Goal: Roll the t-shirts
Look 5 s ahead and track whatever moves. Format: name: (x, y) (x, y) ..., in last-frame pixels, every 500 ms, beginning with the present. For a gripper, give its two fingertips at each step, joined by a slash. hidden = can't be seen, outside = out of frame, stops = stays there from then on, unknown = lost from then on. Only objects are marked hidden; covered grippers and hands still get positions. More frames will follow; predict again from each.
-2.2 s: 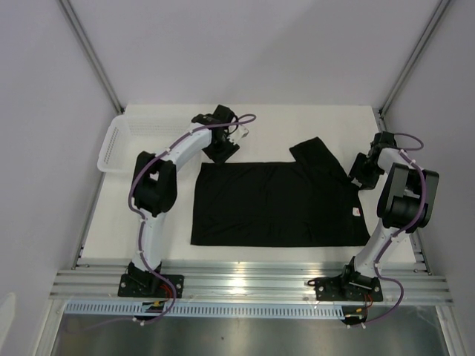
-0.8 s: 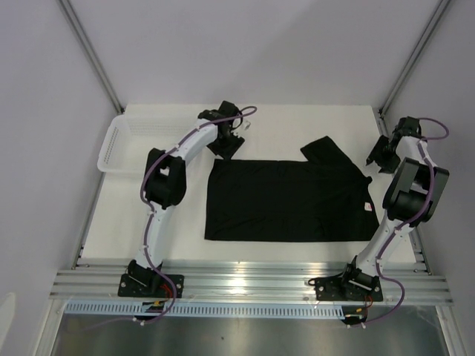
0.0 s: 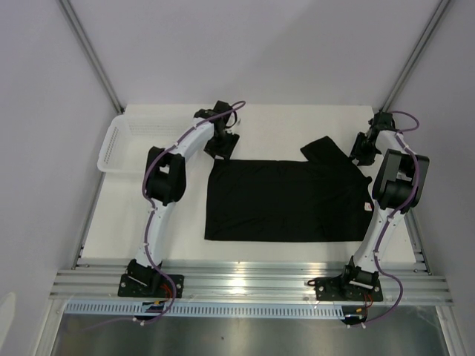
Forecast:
robot's left gripper: (216, 158)/(228, 163) (215, 159)/(224, 163) (219, 165)/(225, 168) (216, 161)/(220, 163) (218, 162)/(218, 162) (210, 167)/(220, 172) (218, 167)/(220, 168) (216, 171)/(221, 173) (217, 169)/(219, 170) stops

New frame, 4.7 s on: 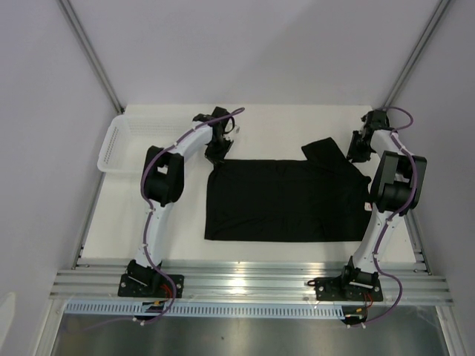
black t-shirt: (292, 198) (292, 198) (291, 199) (291, 205) (292, 208) stops
robot's left gripper: (219, 168)/(219, 168) (219, 167)/(219, 167) (218, 168)/(218, 168) (216, 179)/(216, 179) (215, 185)/(215, 185) (213, 176)/(217, 181) (212, 181)/(218, 185) (212, 188)/(217, 192) (216, 176)/(222, 180) (214, 179)/(218, 182) (213, 174)/(218, 177)
robot's right gripper: (348, 161)/(352, 162) (349, 164)/(349, 164) (354, 168)/(354, 168) (360, 179)/(360, 179) (361, 188)/(361, 188) (355, 199)/(355, 199) stops

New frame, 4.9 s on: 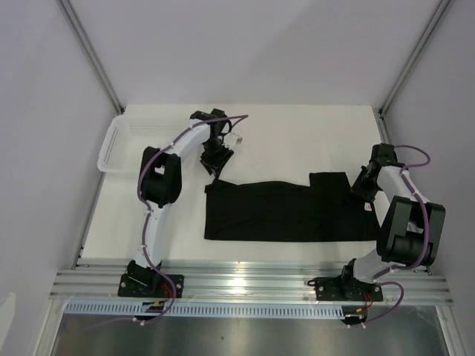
robot's left gripper: (212, 175)/(218, 178) (213, 180)/(219, 183) (217, 184)/(218, 185) (217, 181)/(221, 183) (219, 179)/(219, 179) (219, 179)/(219, 179) (218, 175)/(218, 175) (210, 186)/(210, 186) (209, 184)/(209, 184) (211, 165)/(211, 165) (209, 162)/(209, 162)
robot's right gripper: (353, 198)/(353, 198) (353, 198)/(353, 198) (356, 200)/(356, 200) (357, 197)/(357, 197) (356, 197)/(356, 197) (356, 195)/(356, 195) (357, 191)/(357, 191) (369, 199)/(369, 199) (367, 193)/(367, 193) (365, 164)/(365, 164) (364, 158)/(364, 158)

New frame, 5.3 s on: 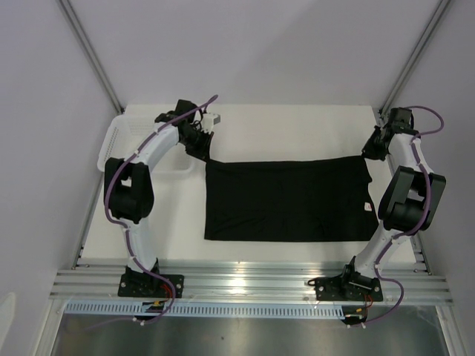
black t-shirt: (290, 201) (290, 208) (290, 210) stops
robot's left gripper: (209, 161)/(209, 161) (207, 184)/(207, 184) (206, 189)/(206, 189) (205, 192)/(205, 192) (207, 198)/(207, 198) (206, 203)/(206, 203) (205, 204)/(207, 205) (207, 191)/(211, 192) (208, 187)/(215, 189) (210, 184)/(219, 187) (215, 187)/(216, 187)
robot's right gripper: (363, 156)/(363, 156) (362, 189)/(362, 189) (361, 196)/(361, 196) (362, 205)/(362, 205) (361, 207)/(361, 207) (362, 206)/(362, 206) (361, 207)/(362, 207) (366, 193)/(375, 199) (346, 173)/(353, 176) (338, 176)/(344, 178) (338, 177)/(343, 179)

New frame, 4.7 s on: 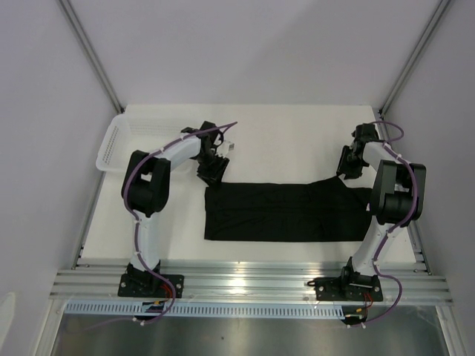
robot's left gripper: (212, 186)/(219, 188) (216, 187)/(216, 187) (216, 187)/(216, 187) (216, 186)/(216, 186) (217, 174)/(224, 178) (224, 177)/(230, 180) (226, 192)/(231, 195) (223, 197)/(229, 200) (223, 197)/(229, 199) (222, 196)/(228, 199) (266, 157)/(271, 162)
robot's right gripper: (338, 176)/(344, 178) (337, 177)/(342, 179) (339, 181)/(339, 181) (347, 184)/(347, 184) (357, 189)/(360, 191) (349, 194)/(351, 194) (332, 201)/(334, 202) (334, 208)/(334, 208) (339, 206)/(339, 206) (348, 178)/(352, 180) (343, 186)/(347, 188)

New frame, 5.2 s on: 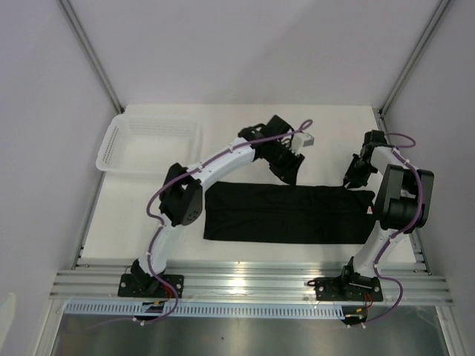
black t-shirt: (290, 214) (290, 214) (290, 214) (292, 216) (292, 216) (292, 216) (293, 213) (290, 205) (278, 190) stops
robot's left gripper: (289, 178)/(295, 184) (298, 184)/(304, 189) (286, 186)/(293, 190) (283, 190)/(290, 193) (283, 190)/(290, 193) (284, 183)/(291, 187) (259, 178)/(266, 181) (229, 166)/(236, 168) (212, 166)/(220, 168) (212, 165)/(220, 168) (214, 187)/(222, 189)
robot's right gripper: (344, 185)/(347, 187) (357, 182)/(362, 184) (358, 209)/(362, 212) (362, 218)/(362, 218) (363, 216)/(366, 219) (376, 202)/(380, 206) (363, 203)/(363, 203) (356, 176)/(356, 176) (296, 134)/(296, 134) (316, 111)/(319, 113) (306, 136)/(311, 138)

